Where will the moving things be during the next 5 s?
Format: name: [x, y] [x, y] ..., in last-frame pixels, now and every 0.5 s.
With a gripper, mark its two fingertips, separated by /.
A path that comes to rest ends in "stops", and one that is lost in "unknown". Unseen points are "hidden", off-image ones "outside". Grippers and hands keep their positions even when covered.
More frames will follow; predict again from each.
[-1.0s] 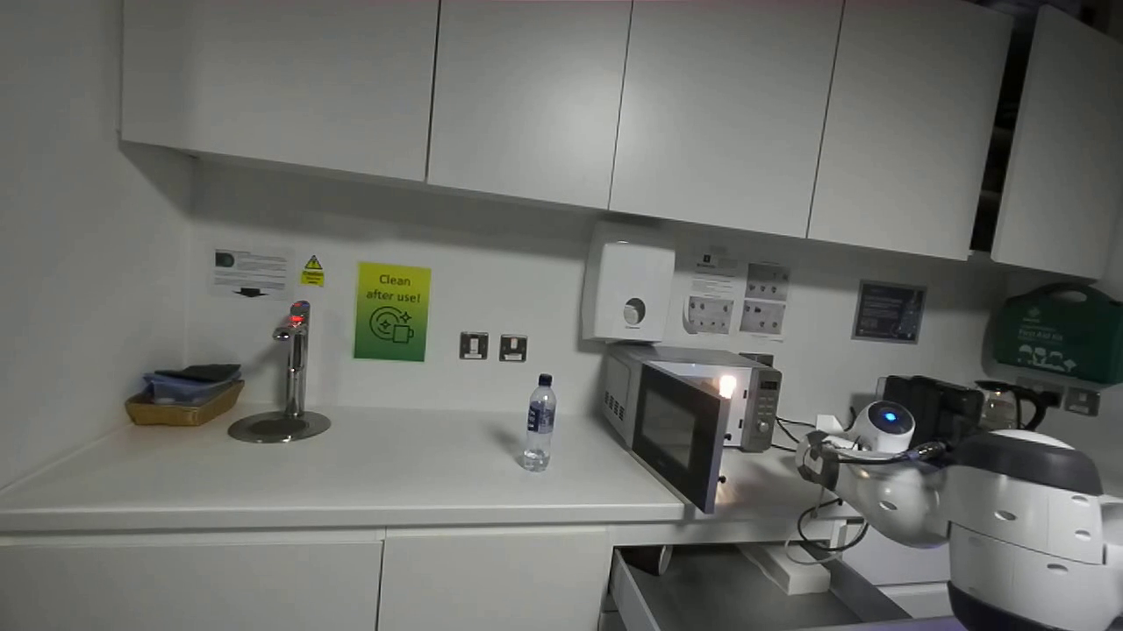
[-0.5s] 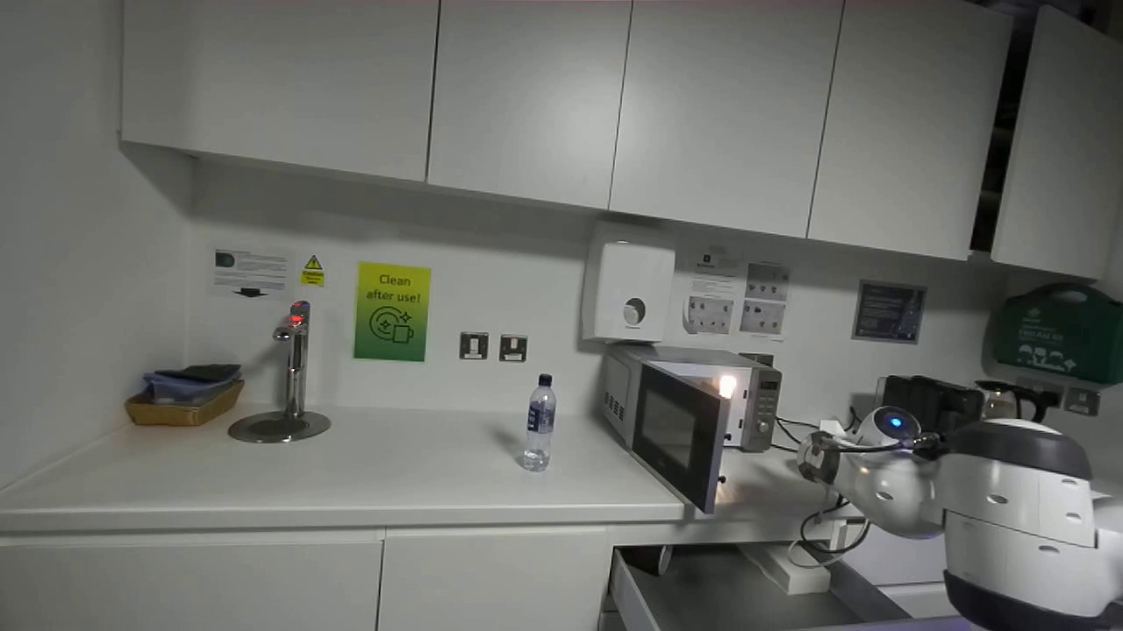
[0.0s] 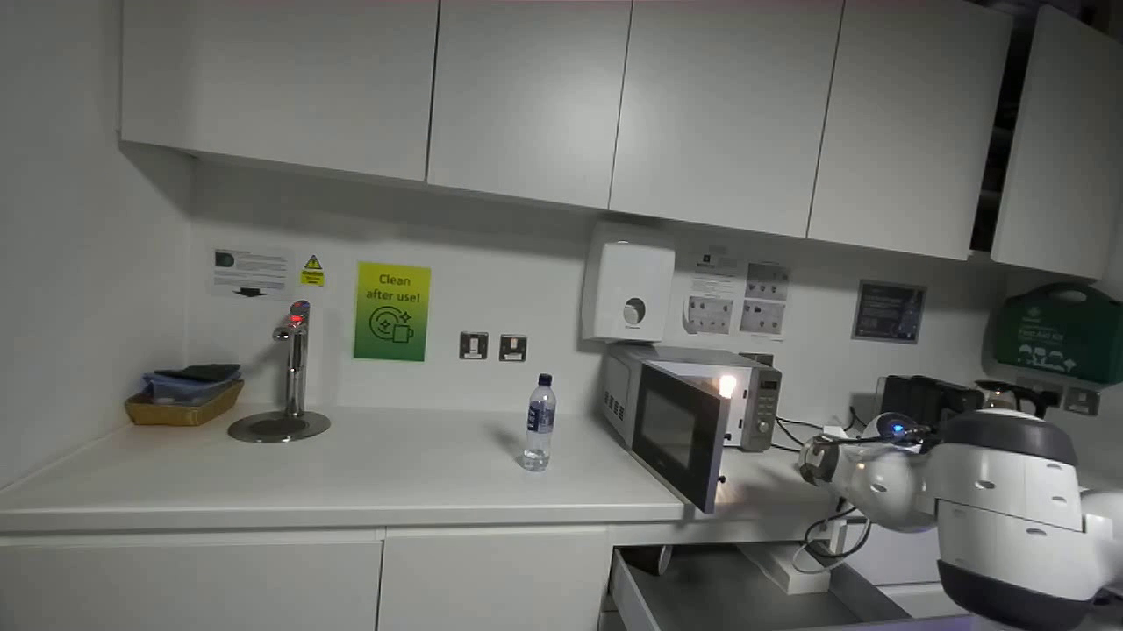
gripper: [862, 484]/[862, 482] [867, 489]/[867, 488] [869, 494]/[869, 492] [871, 495]/[871, 493] [874, 496]/[873, 495] [877, 497]/[877, 495] [876, 495]/[876, 494] [871, 492]/[871, 490] [872, 492]/[871, 487] [871, 497]/[869, 483] [870, 506]/[867, 473]

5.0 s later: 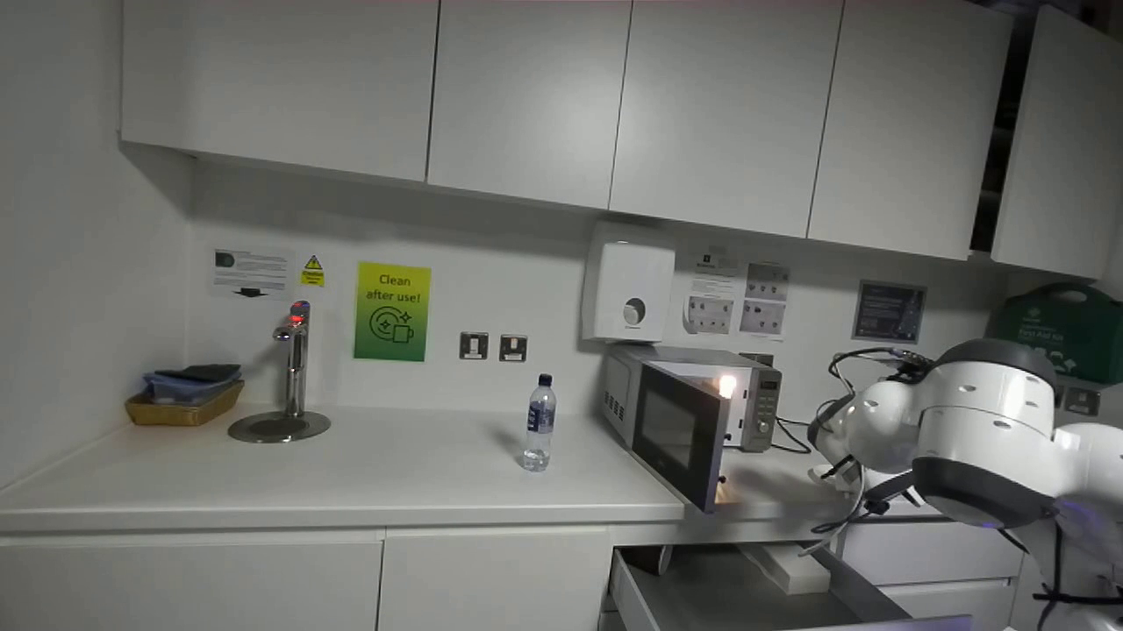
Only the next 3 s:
gripper: [870, 506]/[867, 473] [856, 496]/[853, 461] [835, 481]/[833, 446] [833, 465]/[831, 431] [843, 455]/[832, 422] [849, 432]/[830, 400] [861, 422]/[837, 390]

